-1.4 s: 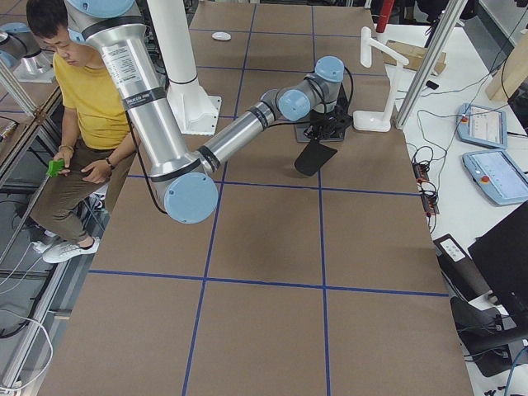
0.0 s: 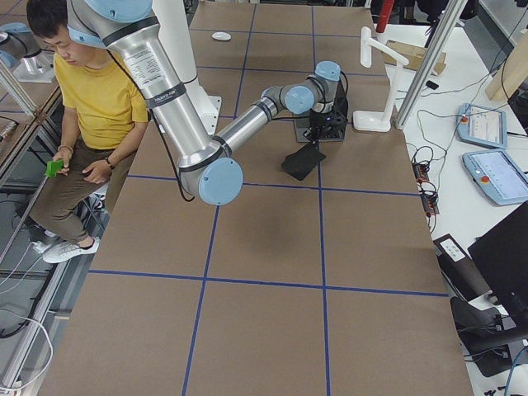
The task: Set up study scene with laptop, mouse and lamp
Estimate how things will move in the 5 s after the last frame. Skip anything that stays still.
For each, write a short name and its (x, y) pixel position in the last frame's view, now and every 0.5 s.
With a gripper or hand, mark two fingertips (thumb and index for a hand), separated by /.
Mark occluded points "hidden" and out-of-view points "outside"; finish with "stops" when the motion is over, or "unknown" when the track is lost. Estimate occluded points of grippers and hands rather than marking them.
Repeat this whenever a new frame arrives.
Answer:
green-handled reacher stick: (31, 211) (29, 216) (28, 222) (27, 225) stops
robot's right gripper: (314, 147)/(314, 147) (325, 151)/(325, 151) (327, 152)/(327, 152) (323, 146)/(323, 146) (326, 154)/(326, 154) (330, 161)/(330, 161) (328, 154)/(328, 154) (320, 147)/(320, 147) (325, 148)/(317, 151) (332, 147)/(317, 158) (330, 151)/(323, 165)

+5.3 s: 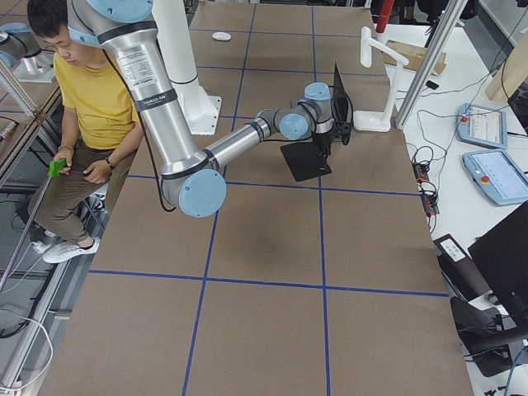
green-handled reacher stick: (28, 229) (28, 230) (29, 231) (29, 234) (30, 236) (36, 239) (49, 240) (59, 240) (68, 239) (68, 239) (75, 230)
hand on the left: (68, 166)/(55, 165) (68, 166)/(55, 165) (68, 166)/(55, 165) (68, 166)/(56, 165) (68, 166)/(56, 165) (68, 165)/(57, 165) (71, 164)/(61, 164) (81, 165)/(69, 164) (89, 165)/(77, 164) stops
robot's left gripper: outside outside outside/(286, 2) (278, 7)/(276, 12) (260, 14)/(258, 20) (246, 19)/(243, 26) (240, 18)/(236, 24) (236, 17)/(232, 24) (234, 17)/(230, 24) (231, 25)/(228, 32) (223, 32)/(220, 40)
robot's right gripper: (328, 157)/(324, 172) (328, 183)/(330, 201) (319, 204)/(324, 224) (317, 207)/(322, 227) (317, 209)/(322, 229) (315, 212)/(320, 233) (297, 234)/(304, 258) (267, 265)/(271, 293) (263, 269)/(266, 297) stops

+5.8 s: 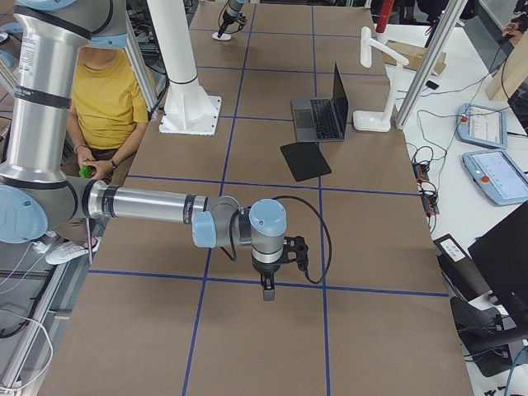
white computer mouse: (221, 36) (222, 36) (221, 35) (220, 34) (219, 34) (219, 35) (226, 45) (235, 56) (246, 68) (257, 81) (268, 96)
green-handled reacher stick: (87, 216) (83, 224) (84, 218) (86, 211) (87, 204) (84, 211) (85, 206) stops
robot's left gripper: (224, 31)/(218, 39) (224, 33)/(219, 40) (224, 34)/(219, 40) (222, 35)/(219, 40) (219, 35)/(216, 39) (219, 37)/(216, 40) (225, 46)/(223, 50) (234, 56)/(232, 60) (245, 67)/(243, 72) (256, 81)/(255, 87) (267, 97)/(266, 104)

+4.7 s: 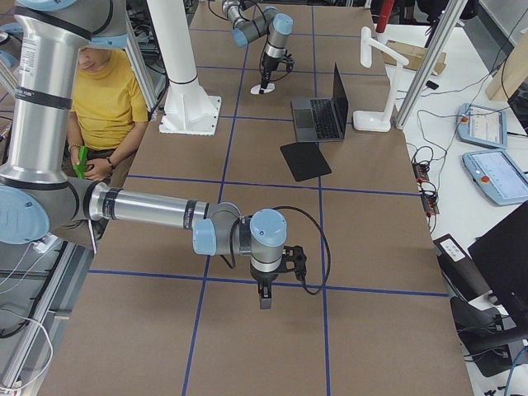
white computer mouse: (262, 88) (274, 103) (285, 118) (295, 129) (304, 135) (302, 139) (299, 144) (299, 146) stops
robot's left gripper: (261, 89)/(260, 95) (272, 105)/(272, 113) (285, 122)/(286, 130) (294, 129)/(295, 138) (302, 134)/(304, 143) (299, 139)/(302, 147) (296, 143)/(298, 151) (296, 142)/(299, 152) (296, 140)/(299, 152) (297, 140)/(300, 152) (296, 131)/(297, 142)

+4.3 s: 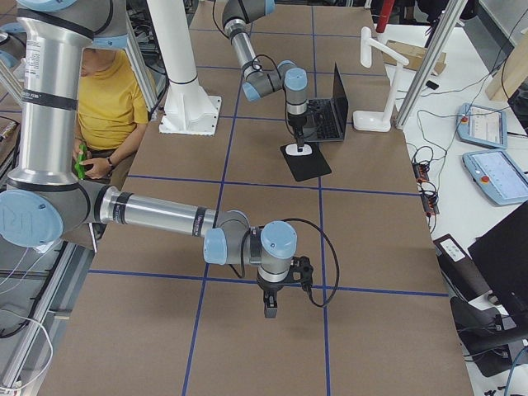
robot's left gripper: (297, 140)/(300, 152) (298, 137)/(300, 149) (296, 111)/(296, 120) (303, 67)/(299, 75) (308, 30)/(302, 38) (302, 5)/(297, 12) outside outside stops
robot's right gripper: (267, 284)/(268, 313) (267, 284)/(268, 313) (266, 285)/(268, 314) (267, 285)/(268, 314) (272, 277)/(274, 306) (277, 253)/(276, 282) stops

